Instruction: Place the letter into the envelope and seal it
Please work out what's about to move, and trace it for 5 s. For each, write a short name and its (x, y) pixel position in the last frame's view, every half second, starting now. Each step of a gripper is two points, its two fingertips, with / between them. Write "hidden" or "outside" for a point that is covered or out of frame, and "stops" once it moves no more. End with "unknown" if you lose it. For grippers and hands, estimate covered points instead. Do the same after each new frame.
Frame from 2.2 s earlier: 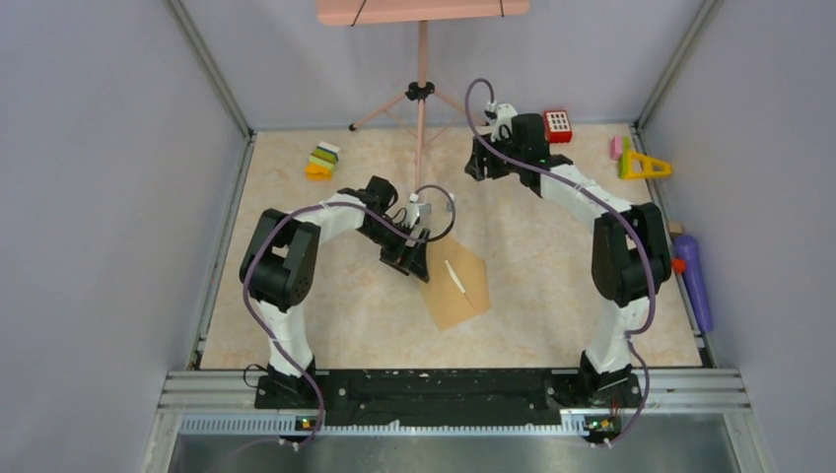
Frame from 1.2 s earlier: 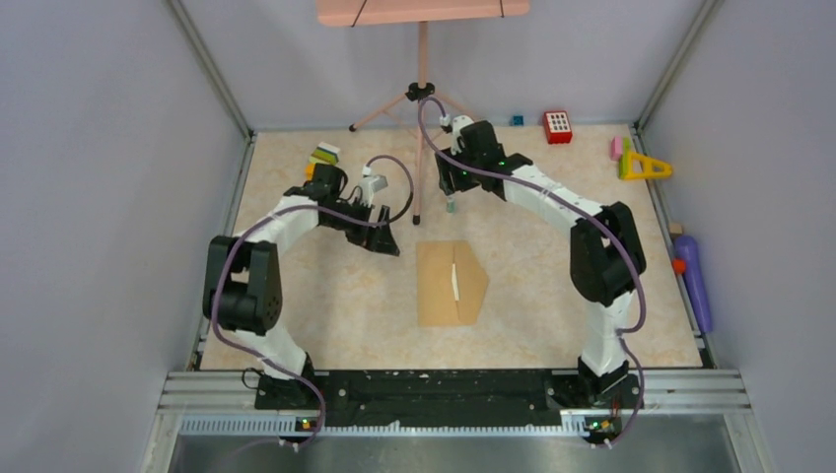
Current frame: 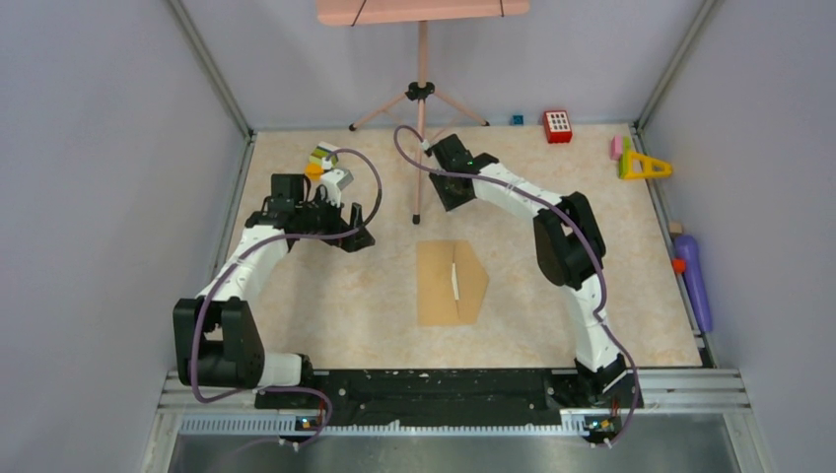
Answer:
green glue stick: hidden hidden (468, 199) (464, 219) (462, 214) stops
white glue stick cap: hidden hidden (455, 203) (451, 226) (451, 221) (451, 218) (451, 219) (452, 219) (451, 219) stops
robot's left gripper: (349, 229)/(373, 240) (351, 218)/(373, 230) (410, 178)/(423, 204) (443, 201)/(445, 227) (450, 206)/(450, 229) (453, 213)/(454, 228) (453, 219)/(454, 224) (452, 222)/(452, 228) (451, 216)/(453, 233) (443, 209)/(447, 230) (444, 203)/(447, 219)
robot's right gripper: (447, 208)/(455, 204) (444, 208)/(449, 205) (468, 198)/(471, 194) (464, 218)/(465, 216) (464, 214)/(465, 212) stops

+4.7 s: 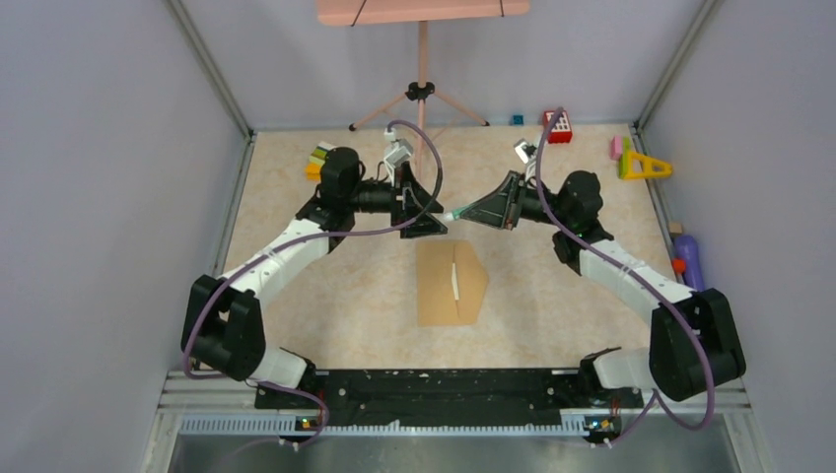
robot's left gripper: (443, 209)/(447, 227) (444, 204)/(447, 218) (444, 203)/(448, 212) (445, 202)/(449, 211) (445, 203)/(449, 210) (446, 205)/(449, 210) (447, 207)/(450, 212) (448, 208)/(449, 210) (440, 203)/(442, 205) (438, 200)/(443, 208) (446, 208)/(449, 214)

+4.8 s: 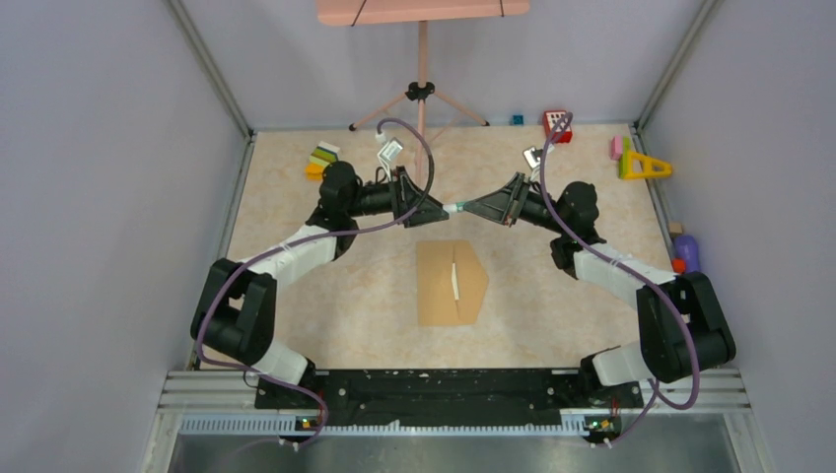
green glue stick: (462, 206) (462, 206) (462, 206) (462, 206) (462, 206) (462, 206) (462, 206) (465, 206) (474, 203) (484, 198) (493, 194)
robot's left gripper: (445, 207)/(448, 213) (447, 209)/(449, 214) (447, 210)/(449, 213) (445, 208)/(446, 211) (444, 207)/(446, 210) (445, 207)/(447, 210) (446, 208)/(447, 210) (445, 208)/(446, 209) (417, 190)/(418, 191) (366, 198)/(369, 200) (360, 243)/(363, 245)
robot's right gripper: (464, 205)/(465, 205) (464, 205)/(465, 206) (464, 205)/(464, 206) (464, 206)/(464, 206) (464, 206)/(464, 206) (464, 206)/(464, 206) (464, 206)/(464, 206) (466, 205)/(466, 206) (478, 199)/(479, 200) (485, 196)/(487, 196) (495, 190)/(497, 189)

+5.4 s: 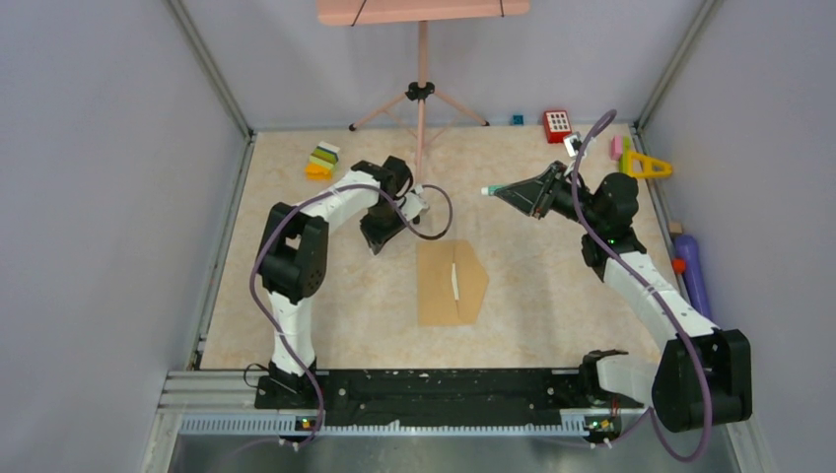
green glue stick: (496, 191) (496, 191) (498, 191) (493, 197) (466, 219) (464, 222) (464, 223) (464, 223) (464, 223) (468, 232) (473, 244)
robot's left gripper: (372, 248)/(375, 252) (374, 251)/(378, 256) (373, 234)/(389, 252) (397, 160)/(419, 196) (440, 186)/(452, 218) (456, 214)/(462, 243) (461, 227)/(465, 242) (462, 224)/(465, 237) (463, 230)/(464, 235) (464, 245)/(464, 250) (466, 251)/(466, 256)
robot's right gripper: (497, 189)/(500, 188) (497, 189)/(500, 188) (498, 189)/(500, 187) (493, 196)/(494, 194) (466, 220)/(466, 217) (463, 223)/(463, 220) (463, 223)/(463, 221) (462, 226)/(463, 223) (462, 230)/(463, 221) (478, 241)/(477, 218) (478, 251)/(477, 233)

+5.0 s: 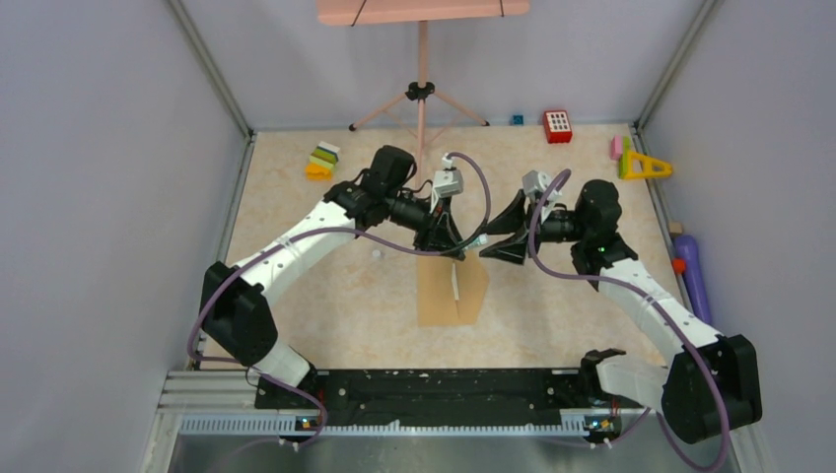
green glue stick: (473, 244) (473, 247) (472, 250) (471, 250) (470, 247) (466, 238) (465, 234) (471, 251) (474, 263) stops
robot's left gripper: (466, 251)/(466, 256) (465, 254)/(464, 259) (465, 257)/(464, 262) (467, 252)/(465, 267) (470, 255)/(469, 260) (464, 241)/(465, 246) (461, 237)/(463, 243) (468, 257)/(468, 263) (471, 270)/(470, 275) (472, 273)/(471, 277) (467, 260)/(468, 266)
robot's right gripper: (478, 251)/(477, 233) (480, 254)/(478, 241) (479, 250)/(479, 242) (479, 248)/(478, 246) (478, 245)/(478, 243) (473, 231)/(473, 228) (473, 231)/(477, 226) (486, 261)/(486, 235) (486, 271)/(484, 250) (484, 270)/(482, 261) (481, 257)/(481, 251)

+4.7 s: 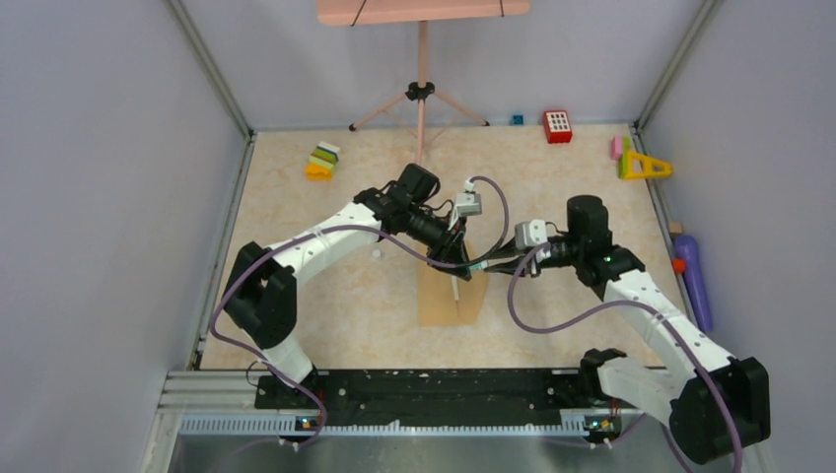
robot's left gripper: (471, 271)/(471, 275) (465, 250)/(467, 256) (461, 247)/(462, 253) (469, 265)/(469, 270) (471, 274)/(471, 279) (474, 281)/(473, 285) (473, 283)/(473, 287) (467, 271)/(468, 276) (464, 259)/(465, 265) (467, 261)/(468, 267) (472, 278)/(472, 283)
robot's right gripper: (482, 267)/(482, 260) (480, 245)/(480, 242) (482, 243)/(483, 240) (497, 277)/(495, 252) (496, 284)/(492, 261) (490, 286)/(487, 270) (487, 280)/(486, 273) (481, 269)/(481, 263) (477, 254)/(476, 252) (496, 269)/(492, 249) (500, 289)/(495, 258)

